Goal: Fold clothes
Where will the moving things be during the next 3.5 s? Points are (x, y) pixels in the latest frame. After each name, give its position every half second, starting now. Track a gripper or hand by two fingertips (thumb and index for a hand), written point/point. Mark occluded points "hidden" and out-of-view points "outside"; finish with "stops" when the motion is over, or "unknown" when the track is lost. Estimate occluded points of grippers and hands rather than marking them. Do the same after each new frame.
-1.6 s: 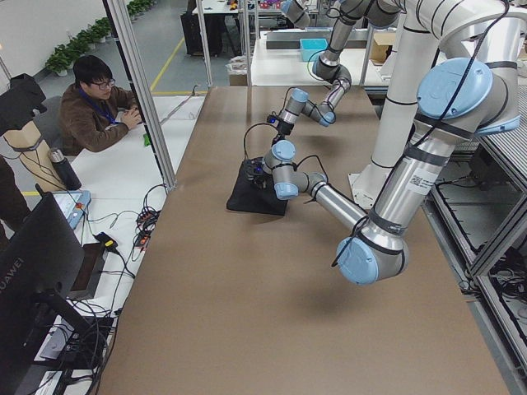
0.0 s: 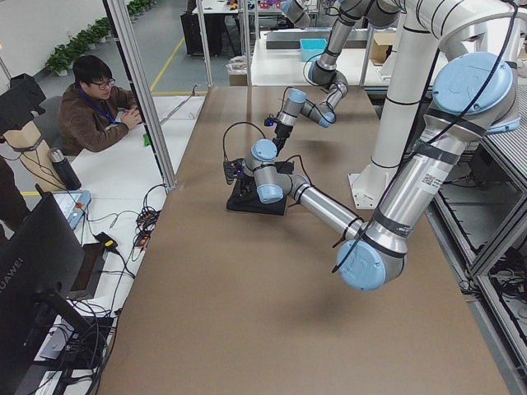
left gripper: (240, 197)/(242, 193) (236, 199)/(238, 196) (232, 202)/(234, 199) (231, 205)/(232, 202) (227, 207)/(229, 204) (210, 239)/(209, 236) (191, 273)/(189, 269) (178, 295)/(175, 292)
right gripper: (274, 156)/(276, 155) (271, 165)/(273, 163) (266, 172)/(268, 169) (241, 162)/(242, 159) (226, 152)/(226, 149) (235, 127)/(236, 124) (246, 100)/(246, 98) (253, 82)/(254, 80)
hand on the left: (134, 109)/(140, 114) (132, 108)/(139, 112) (131, 106)/(138, 110) (132, 106)/(138, 110) (130, 105)/(138, 109) (135, 114)/(142, 118) (140, 123)/(147, 127) (143, 129)/(150, 133)
hand on the right: (133, 107)/(138, 111) (133, 106)/(138, 109) (133, 105)/(137, 108) (133, 105)/(137, 108) (132, 104)/(137, 107) (131, 109)/(137, 112) (130, 114)/(137, 117) (129, 118)/(137, 121)

